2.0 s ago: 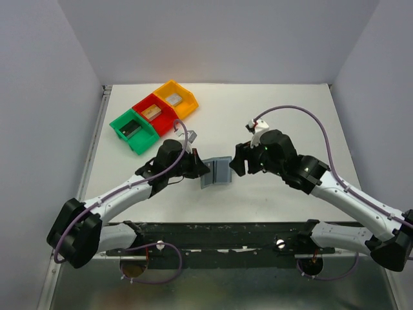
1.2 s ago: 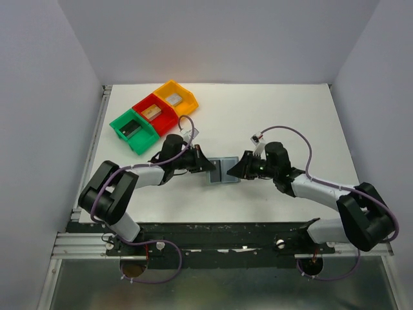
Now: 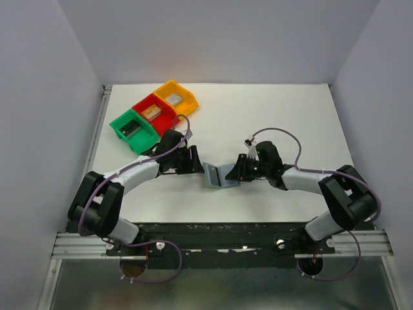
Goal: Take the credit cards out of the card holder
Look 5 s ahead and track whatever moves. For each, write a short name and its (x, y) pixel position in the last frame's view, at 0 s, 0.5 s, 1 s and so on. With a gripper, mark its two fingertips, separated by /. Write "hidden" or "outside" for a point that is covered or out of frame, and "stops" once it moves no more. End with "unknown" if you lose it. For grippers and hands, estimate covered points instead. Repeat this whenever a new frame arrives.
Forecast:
robot's left gripper: (195, 172)/(204, 171) (218, 165)/(220, 165) (211, 173)/(211, 173) (205, 179)/(205, 179) (204, 179)/(204, 179) (204, 179)/(204, 179) (203, 179)/(203, 179) (199, 181)/(199, 181) (198, 181)/(198, 181) (198, 175)/(198, 175) (200, 178)/(200, 178)
robot's right gripper: (226, 177)/(229, 177) (225, 171)/(229, 171) (221, 168)/(225, 168) (216, 175)/(221, 175) (214, 177)/(220, 177) (213, 177)/(218, 178) stops

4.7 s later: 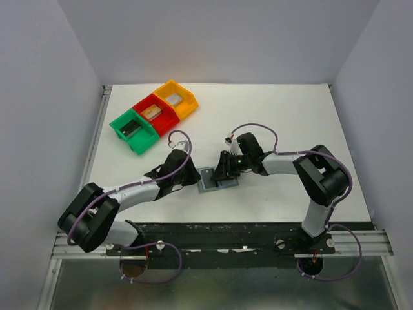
black credit card: (208, 178) (207, 179) (207, 178) (207, 178) (208, 177) (208, 177) (209, 178) (211, 178) (213, 178) (214, 177) (216, 177)
robot's right gripper: (211, 178)/(216, 179) (210, 178)/(215, 179) (210, 179)/(214, 180) (208, 179)/(212, 180) (207, 180)/(210, 181) (204, 177)/(207, 179) (206, 181)/(210, 182) (207, 181)/(212, 182) (209, 180)/(213, 181) (212, 180)/(216, 181) (214, 181)/(217, 181)

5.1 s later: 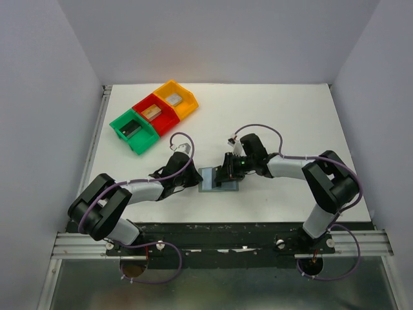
black credit card: (217, 177) (219, 176) (225, 172) (223, 186) (221, 197) (221, 198) (220, 197) (203, 169) (178, 139) (179, 132) (187, 138)
robot's left gripper: (202, 178)/(202, 178) (202, 178)/(202, 178) (195, 182)/(200, 182) (198, 164)/(212, 168) (210, 174)/(213, 187) (214, 184)/(215, 192) (215, 191)/(215, 191) (191, 155)/(191, 155) (172, 138)/(172, 138) (175, 132)/(175, 132) (182, 134)/(182, 134)
robot's right gripper: (215, 180)/(217, 181) (219, 180)/(219, 180) (226, 176)/(226, 176) (225, 186)/(225, 186) (225, 203)/(225, 203) (224, 203)/(224, 203) (224, 203)/(224, 203) (232, 176)/(240, 166) (231, 170)/(241, 165) (228, 173)/(237, 168) (227, 174)/(237, 170)

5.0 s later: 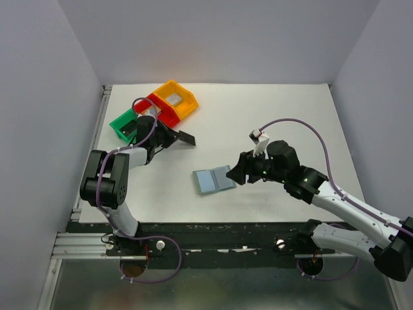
robot's left gripper: (181, 134)/(181, 134) (182, 139)/(182, 139) (180, 140)/(182, 138) (169, 136)/(173, 134) (169, 147)/(185, 138) (191, 166)/(207, 162) (194, 166)/(209, 163) (196, 166)/(214, 162) (203, 170)/(217, 168) (217, 171)/(226, 172) (217, 173)/(226, 174)
robot's right gripper: (227, 174)/(237, 169) (229, 174)/(239, 169) (231, 174)/(242, 169) (234, 173)/(247, 168) (233, 172)/(249, 169) (233, 176)/(244, 175) (234, 174)/(241, 174) (235, 173)/(235, 173) (236, 176)/(236, 176) stops

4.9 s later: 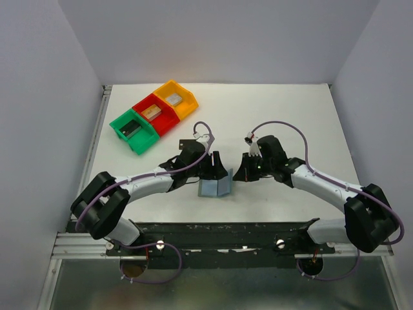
robot's left gripper: (217, 172)/(227, 173) (219, 174)/(229, 176) (217, 175)/(227, 176) (217, 175)/(226, 177) (217, 175)/(226, 177) (215, 176)/(224, 178) (210, 174)/(219, 176) (210, 175)/(216, 176) (211, 174)/(219, 175) (223, 173)/(230, 175) (204, 176)/(212, 177)

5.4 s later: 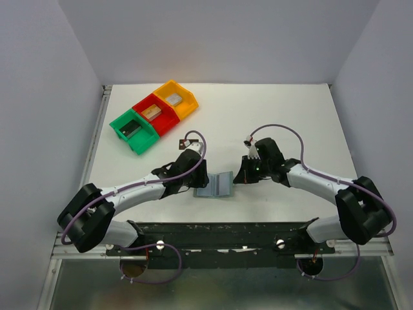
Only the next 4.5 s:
robot's left gripper: (200, 179)/(208, 180) (199, 180)/(207, 181) (197, 182)/(207, 183) (199, 182)/(209, 183) (206, 181)/(214, 183) (222, 182)/(233, 188) (196, 182)/(212, 184) (197, 184)/(212, 186) (202, 184)/(216, 186) (205, 183)/(217, 186)

